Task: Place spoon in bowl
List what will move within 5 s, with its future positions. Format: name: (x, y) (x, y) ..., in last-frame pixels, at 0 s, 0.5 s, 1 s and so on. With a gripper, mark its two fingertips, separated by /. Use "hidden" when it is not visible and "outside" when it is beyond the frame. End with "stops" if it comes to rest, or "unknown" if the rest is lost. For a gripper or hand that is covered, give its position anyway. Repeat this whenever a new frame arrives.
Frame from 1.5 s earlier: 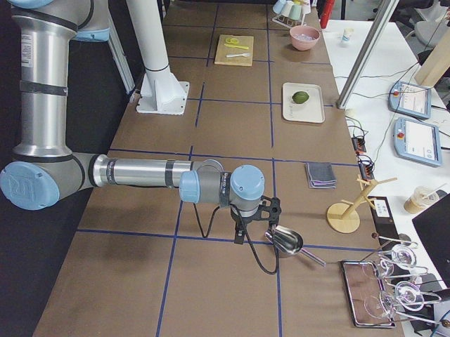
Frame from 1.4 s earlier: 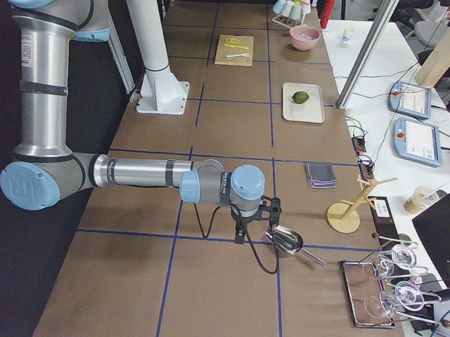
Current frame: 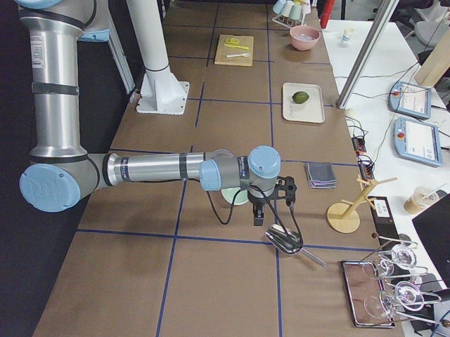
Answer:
light green bowl: (236, 193) (236, 193) (236, 193) (236, 193) (237, 191) (243, 157) (245, 126) (239, 98) (237, 90) (237, 92) (238, 94)
robot's right gripper: (258, 196)/(258, 220) (247, 192)/(246, 214) (239, 188)/(238, 208) (235, 195)/(233, 214) (235, 201)/(234, 205) (239, 167)/(239, 168) (245, 126)/(245, 127) (238, 97)/(238, 97) (235, 98)/(235, 99) (235, 100)/(235, 101) (236, 95)/(235, 101)

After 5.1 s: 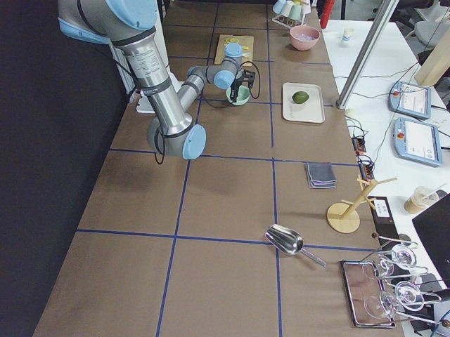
robot's left gripper: outside outside (249, 8)/(248, 14) (242, 31)/(242, 39) (240, 45)/(240, 52) (238, 50)/(238, 56) (238, 51)/(238, 57) (238, 53)/(238, 57) (238, 53)/(238, 56) (236, 54)/(236, 55) (234, 50)/(234, 52)
robot's right gripper: (237, 93)/(235, 100) (245, 80)/(241, 93) (251, 93)/(250, 107) (256, 120)/(259, 135) (257, 142)/(263, 159) (257, 146)/(263, 163) stops

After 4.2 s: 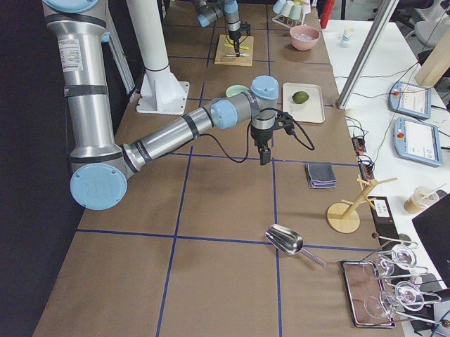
white plastic spoon: (238, 55) (236, 52) (236, 52) (234, 62) (231, 76) (230, 87) (232, 92) stops
robot's left gripper: (238, 54)/(238, 56) (235, 52)/(235, 54) (235, 51)/(235, 52) (231, 68)/(231, 69) (228, 82)/(228, 84) (229, 86)/(230, 88) (230, 82)/(231, 89) (235, 71)/(236, 80) (241, 42)/(240, 51) (250, 21)/(248, 29) (253, 2)/(250, 9)
robot's right gripper: (257, 146)/(263, 163) (257, 146)/(263, 163) (256, 149)/(261, 167) (252, 156)/(257, 175) (251, 160)/(255, 180) (251, 160)/(256, 180) (251, 160)/(256, 180) (251, 170)/(256, 190) (249, 202)/(253, 226) (251, 200)/(251, 225) (249, 202)/(248, 226)

